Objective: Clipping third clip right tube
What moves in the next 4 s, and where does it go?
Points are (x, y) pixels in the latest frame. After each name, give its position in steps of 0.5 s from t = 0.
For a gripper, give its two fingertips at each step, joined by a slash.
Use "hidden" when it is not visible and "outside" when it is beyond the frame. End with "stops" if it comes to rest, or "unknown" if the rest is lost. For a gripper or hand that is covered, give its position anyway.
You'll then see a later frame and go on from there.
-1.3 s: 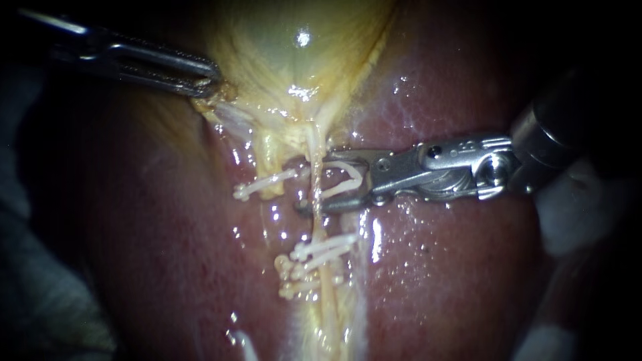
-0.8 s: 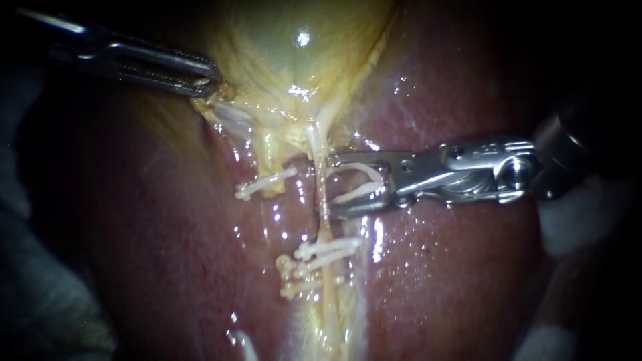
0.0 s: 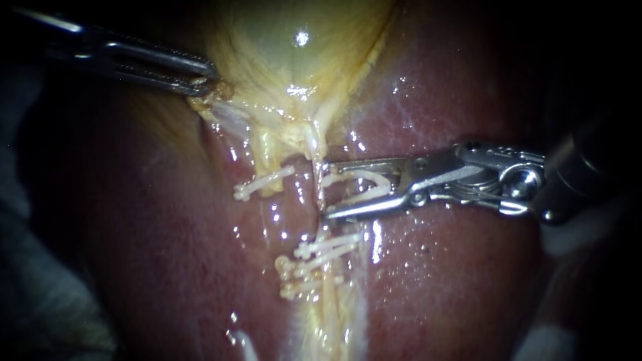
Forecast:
white surgical clip: (357, 189) (347, 186) (349, 186) (354, 184) (356, 182) (324, 182) (310, 177) stops
right gripper: (324, 165)/(322, 216) (314, 165)/(311, 213) (317, 165)/(313, 211) (324, 163)/(320, 209) (326, 161)/(323, 206) (296, 163)/(288, 204) (282, 160)/(275, 198) (281, 162)/(274, 202) (272, 175)/(269, 193)

